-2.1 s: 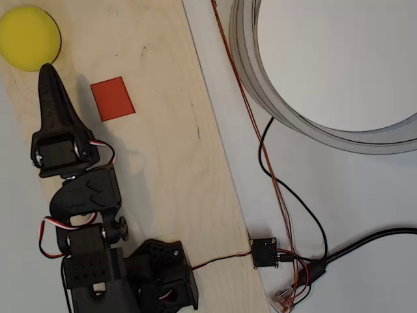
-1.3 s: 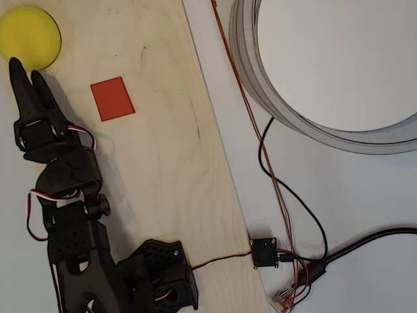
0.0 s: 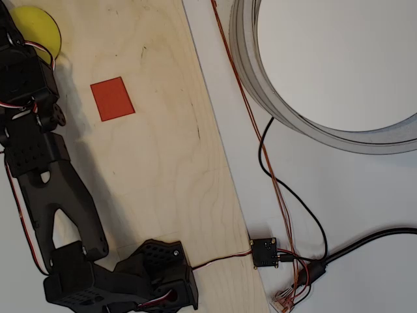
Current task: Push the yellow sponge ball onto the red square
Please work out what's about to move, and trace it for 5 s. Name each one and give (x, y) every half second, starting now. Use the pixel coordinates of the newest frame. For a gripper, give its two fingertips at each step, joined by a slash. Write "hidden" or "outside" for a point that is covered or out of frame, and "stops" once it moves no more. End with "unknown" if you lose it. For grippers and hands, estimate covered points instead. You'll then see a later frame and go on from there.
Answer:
yellow sponge ball: (29, 38) (29, 38) (30, 42) (33, 55) (35, 74) (38, 92) (42, 107) (45, 116) stops
gripper: outside outside outside (15, 23)/outside (18, 44)/(10, 17) (23, 61)/(14, 34) (28, 76)/(20, 50) (30, 85)/(21, 57) (10, 63)/outside outside outside

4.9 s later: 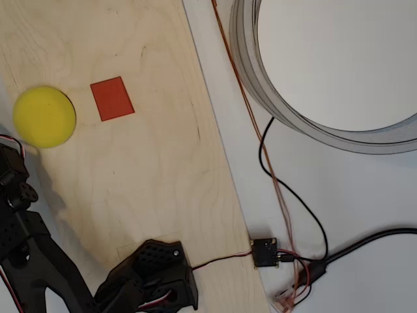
yellow sponge ball: (44, 117) (44, 117) (44, 117) (44, 117) (47, 115) (58, 108) (66, 100) (73, 93) stops
gripper: outside outside outside (7, 131)/outside (17, 134)/(4, 110) (30, 127)/(19, 104) (40, 122)/(31, 99) (50, 115)/(43, 93) (29, 123)/(21, 101) (32, 89)/(22, 68) (27, 73)/(17, 50)

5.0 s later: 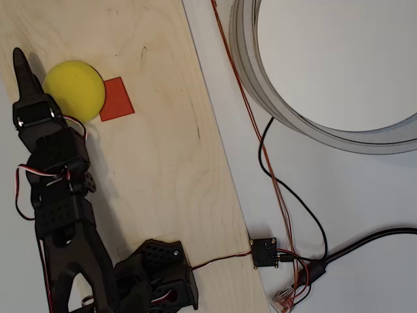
yellow sponge ball: (74, 92) (74, 92) (81, 97) (87, 103) (91, 105) (92, 106) (92, 106) (92, 106) (93, 105) (96, 103) (99, 102)
gripper: (27, 73)/(17, 50) (33, 67)/(25, 42) (42, 68)/(36, 43) (55, 78)/(50, 54) (55, 76)/(45, 50) (25, 88)/(15, 62) (33, 101)/(24, 77) (45, 112)/(39, 87) (54, 114)/(48, 90) (58, 115)/(51, 92) (68, 111)/(62, 88)

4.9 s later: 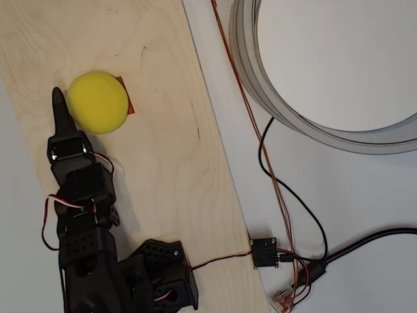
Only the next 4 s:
yellow sponge ball: (98, 102) (105, 99) (108, 97) (105, 97) stops
gripper: (66, 112)/(59, 88) (74, 109)/(68, 86) (78, 108)/(72, 85) (73, 103)/(67, 80) (47, 60)/(29, 45) (36, 48)/(31, 47) (33, 57)/(13, 62) (54, 60)/(54, 60) (39, 70)/(30, 77)

